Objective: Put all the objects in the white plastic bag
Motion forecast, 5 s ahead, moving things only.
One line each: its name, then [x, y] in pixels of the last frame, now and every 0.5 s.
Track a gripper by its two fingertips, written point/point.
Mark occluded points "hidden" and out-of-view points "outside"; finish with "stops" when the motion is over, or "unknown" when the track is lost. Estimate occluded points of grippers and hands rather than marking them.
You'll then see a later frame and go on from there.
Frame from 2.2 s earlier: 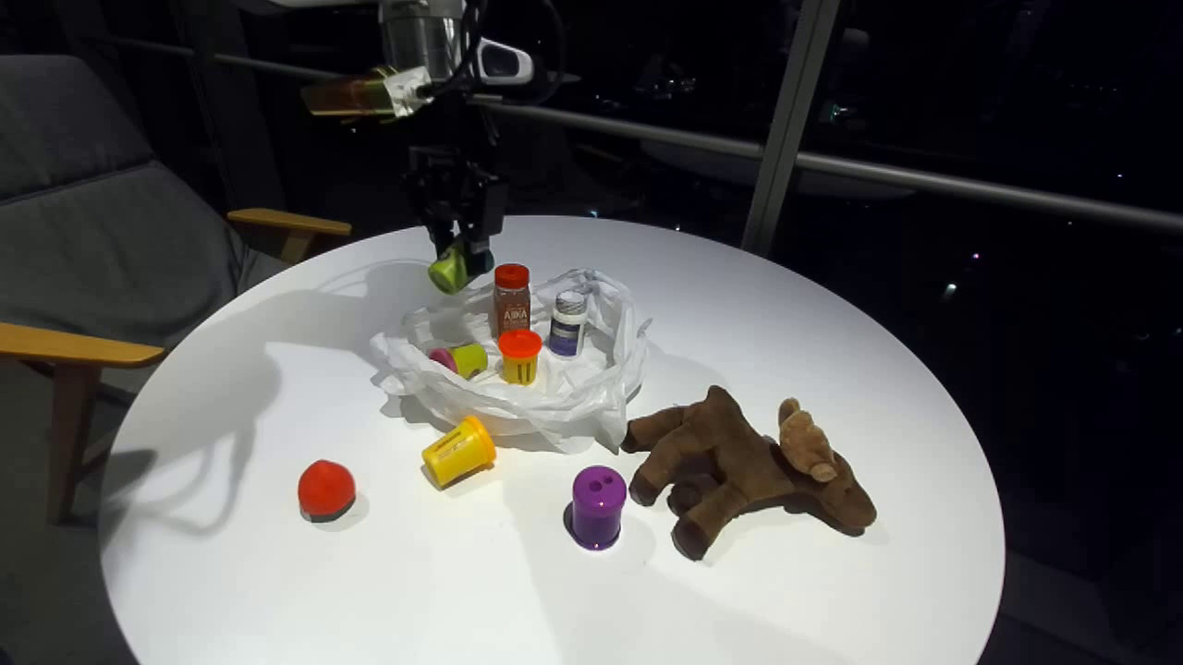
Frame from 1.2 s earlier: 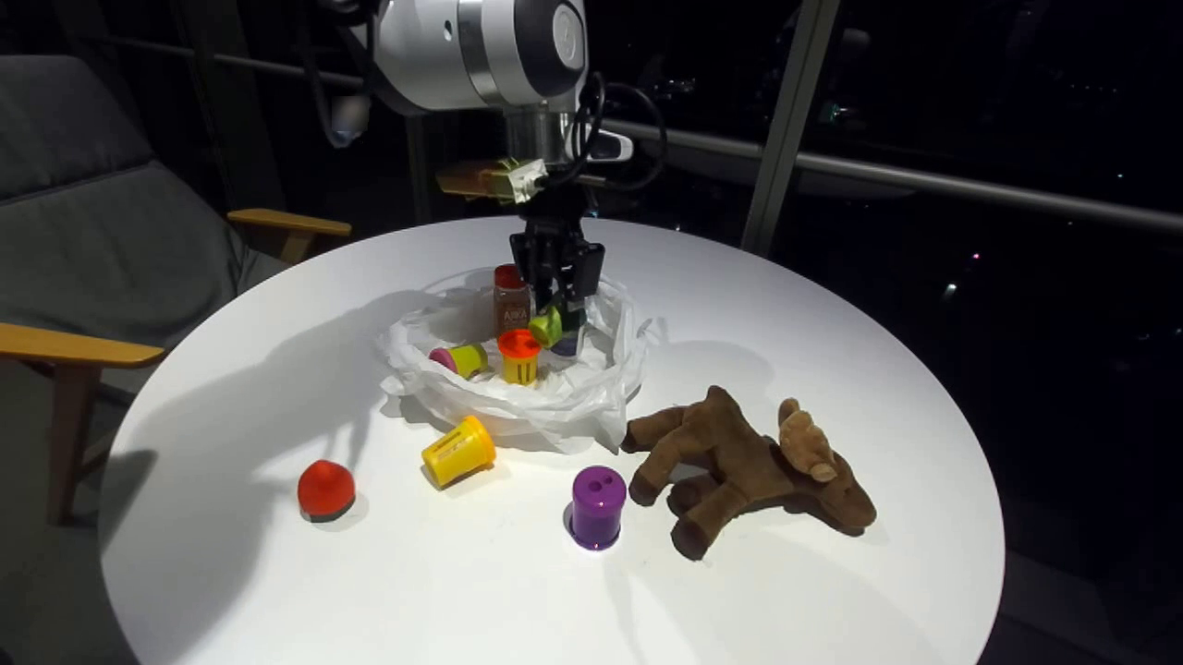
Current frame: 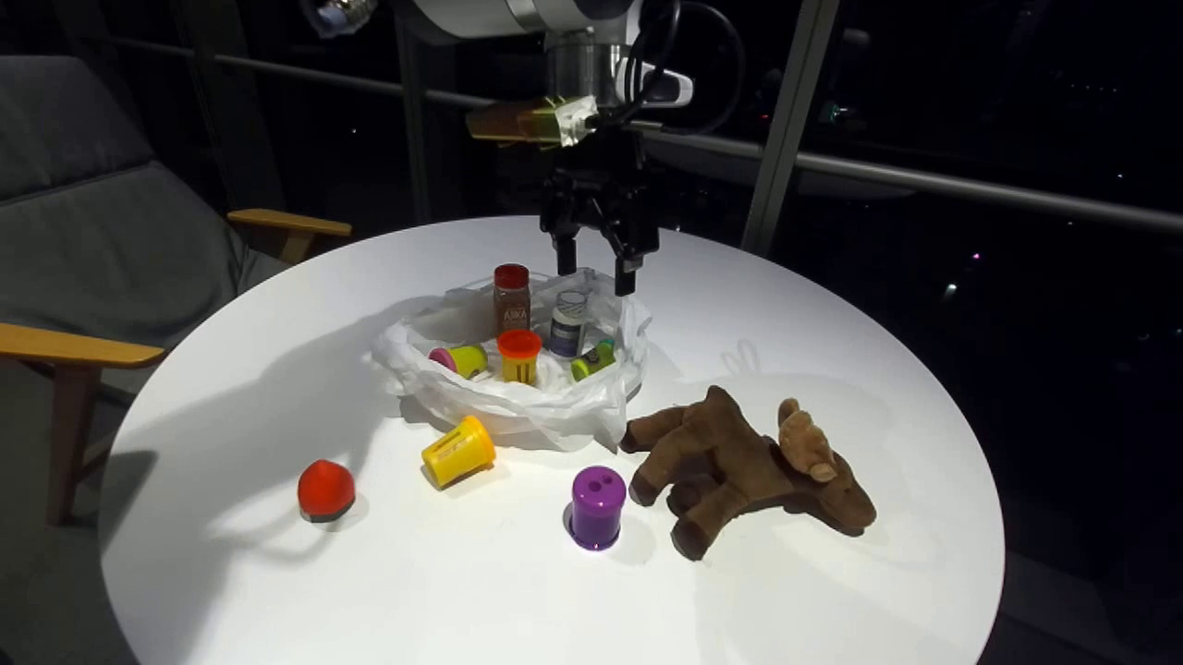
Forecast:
yellow play-dough tub: [458, 451] [458, 451] [458, 451] [458, 451] [458, 451] [458, 451] [459, 453] [463, 456] [470, 455] [477, 407] [484, 358]
gripper: [626, 294]/[571, 276] [594, 338]/[522, 312] [436, 459]/[356, 420] [364, 466]/[290, 429] [399, 450]/[337, 415] [464, 445]/[409, 412] [480, 462]/[428, 431] [481, 464]/[456, 449] [485, 471]/[459, 453] [482, 333]/[455, 321] [488, 351]/[468, 339]

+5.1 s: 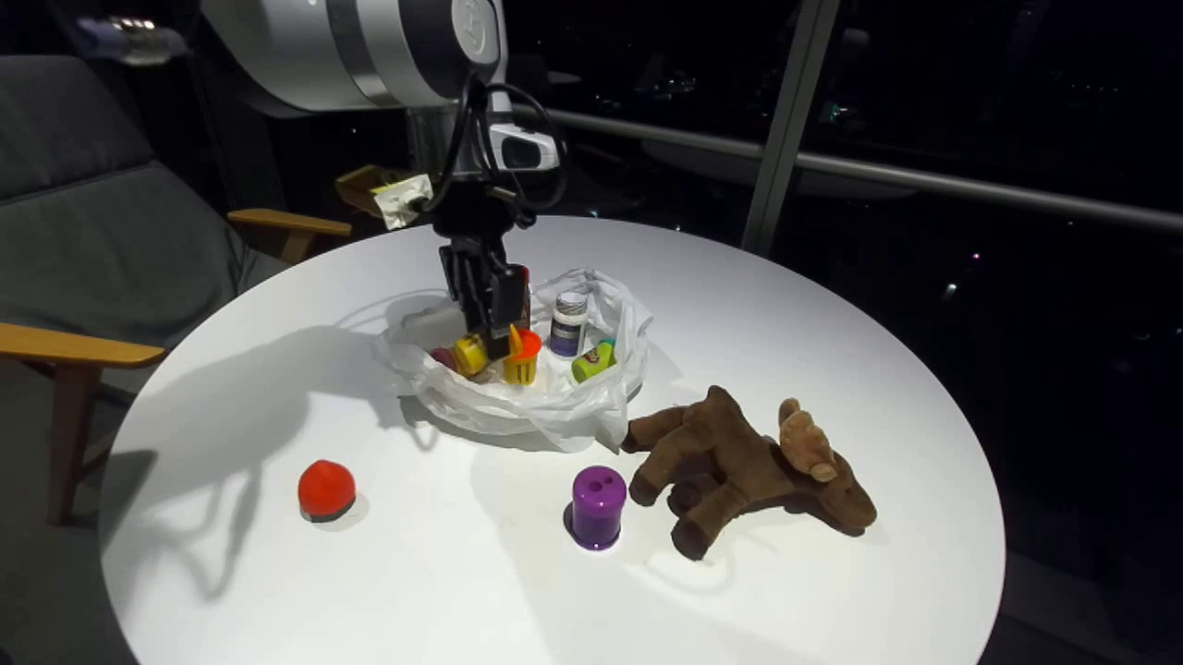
yellow play-dough tub: [486, 345] [536, 364] [573, 378] [581, 384] stops
red toy strawberry: [325, 490] [325, 490] [325, 490] [325, 490] [325, 490] [325, 490] [325, 490] [325, 490] [331, 485] [341, 477] [350, 470]
gripper: [500, 356]/[482, 343] [552, 362]/[535, 351] [577, 353]/[544, 332] [580, 312]/[535, 291] [454, 344]/[392, 316] [318, 445]/[256, 404] [307, 493]/[242, 455] [332, 493]/[265, 460] [354, 504]/[291, 473] [359, 498]/[324, 481] [378, 492]/[344, 474]

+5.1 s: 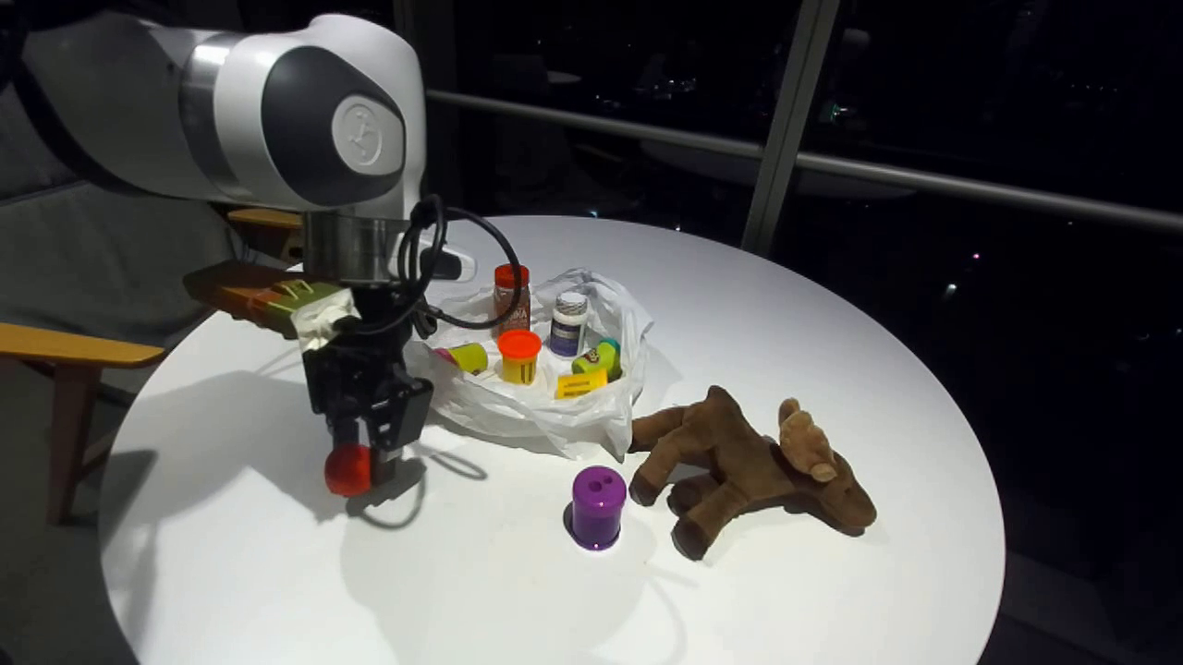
red toy strawberry: [351, 469] [411, 292] [479, 273] [496, 298] [514, 323] [518, 331] [519, 331] [518, 331] [518, 331] [518, 331] hidden
gripper: [382, 480]/[348, 463] [443, 293]/[411, 281] [505, 281]/[478, 271] [576, 299]/[553, 289] [556, 332]/[535, 322] [545, 339]/[522, 328] [565, 316]/[525, 296] [642, 345]/[583, 319] [644, 459]/[568, 418] [632, 480]/[560, 425] [627, 497]/[565, 441]

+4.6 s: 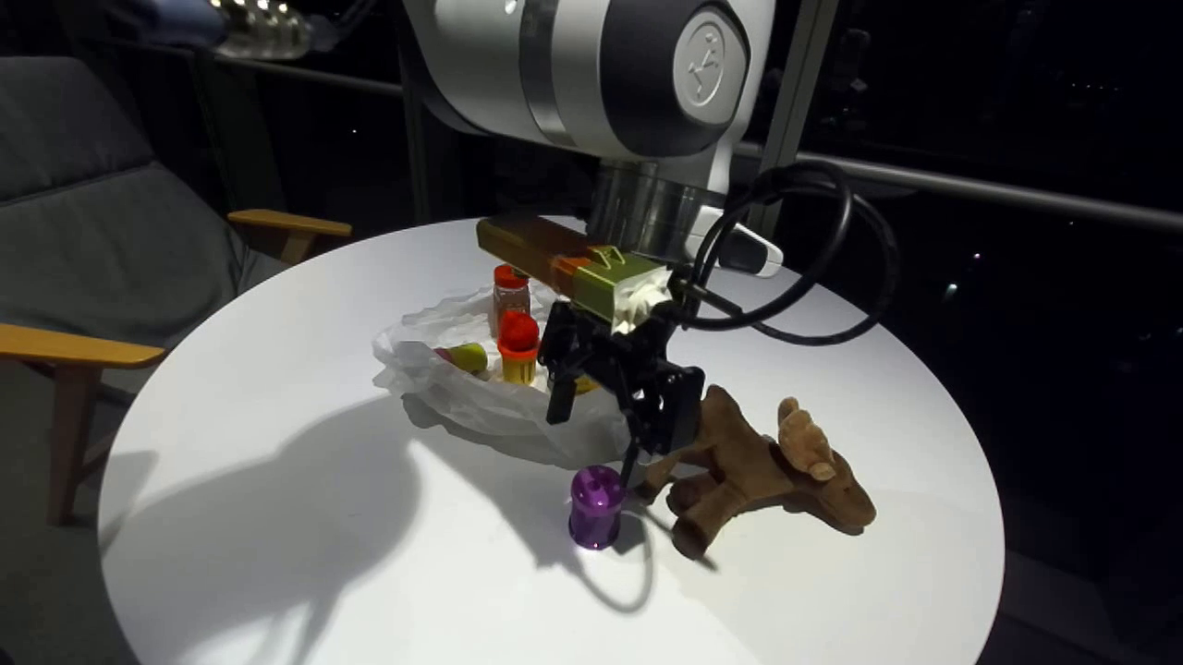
purple plastic shaker: [597, 506] [597, 506] [597, 506] [596, 503] [577, 472] [525, 364] [489, 297] [502, 342] [507, 363] stops
gripper: [630, 485]/[560, 428] [626, 500]/[565, 444] [625, 525]/[568, 470] [619, 517]/[587, 483] [622, 490]/[595, 458] [608, 278]/[580, 256] [499, 310]/[476, 292] [518, 347]/[496, 330] [528, 370]/[507, 352] [509, 371]/[492, 354] [516, 359]/[502, 342]

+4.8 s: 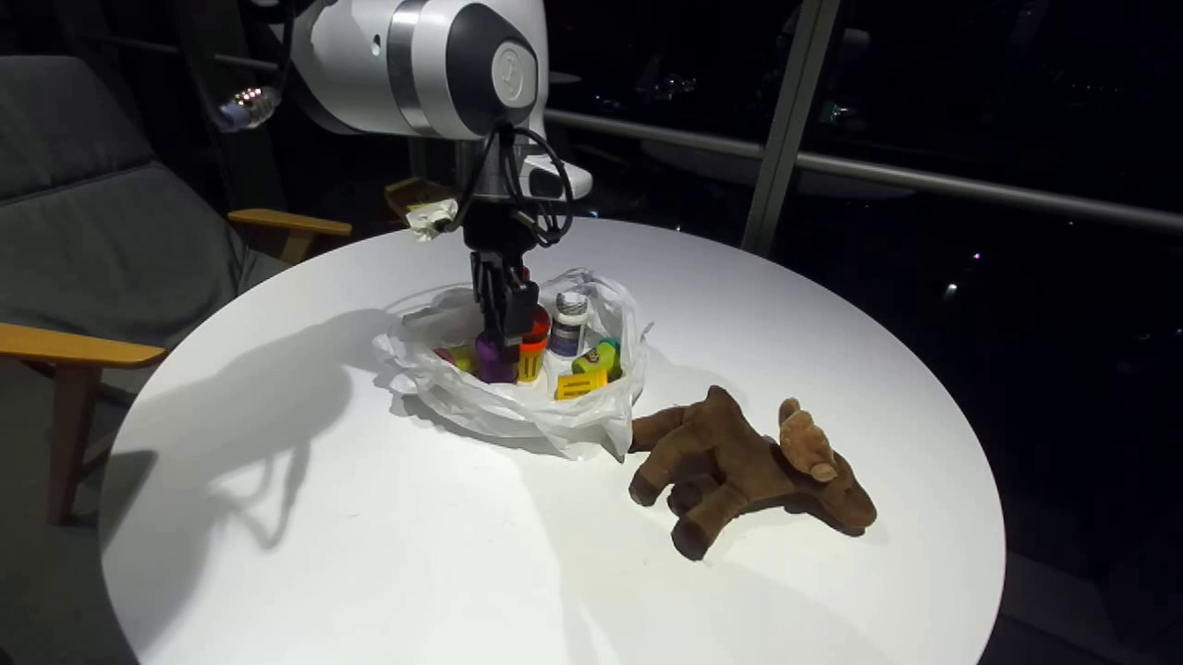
brown plush moose: [747, 471] [747, 471] [747, 471] [747, 471] [747, 471] [747, 471] [749, 469] [772, 451] [800, 349] [696, 234] [487, 195]
gripper: [510, 362]/[495, 345] [524, 359]/[510, 343] [548, 340]/[524, 317] [613, 314]/[572, 294] [668, 403]/[628, 376] [712, 418]/[681, 388] [709, 454]/[691, 423] [733, 448]/[728, 436] [787, 342]/[782, 337] [679, 199]/[672, 199] [453, 184]/[448, 185]

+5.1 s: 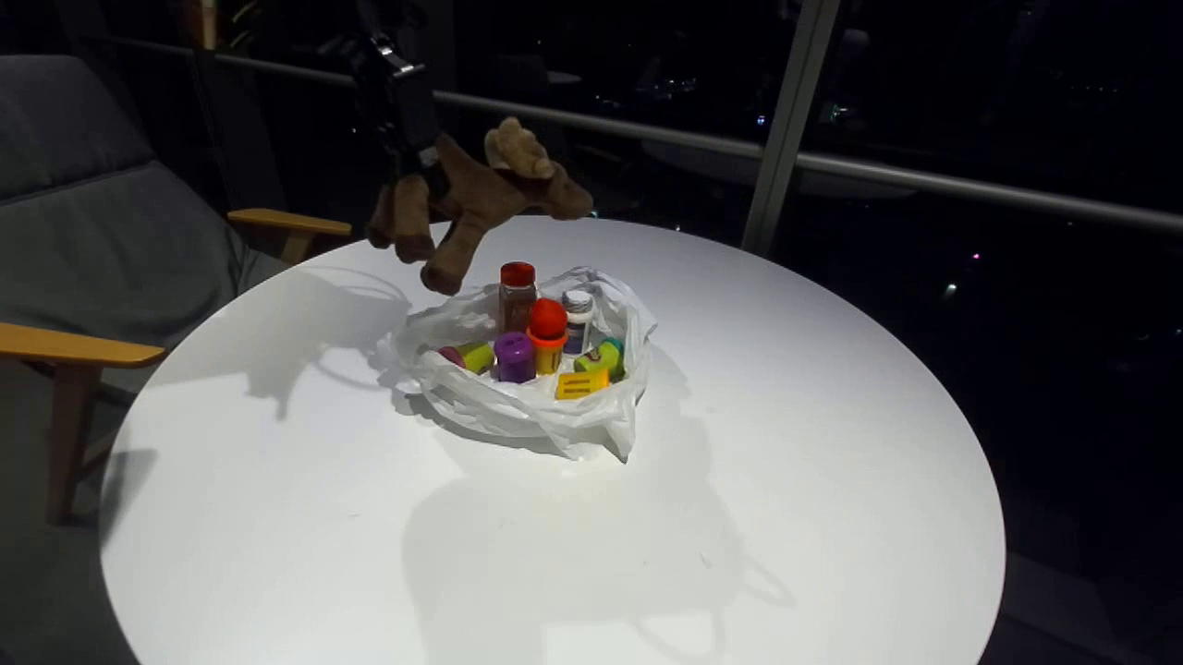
brown plush moose: [471, 199] [494, 238] [510, 288] [499, 312] [486, 334] [486, 334] [486, 334] [489, 332] [497, 325] [504, 320] [512, 320]
gripper: [444, 189]/[438, 190] [467, 229]/[461, 230] [481, 281]/[476, 283] [477, 309]/[468, 311] [478, 282]/[453, 291] [484, 286]/[458, 295] [463, 328]/[434, 326] [472, 341]/[458, 322] [480, 332]/[478, 325] [498, 314]/[497, 311] [520, 325]/[519, 322]

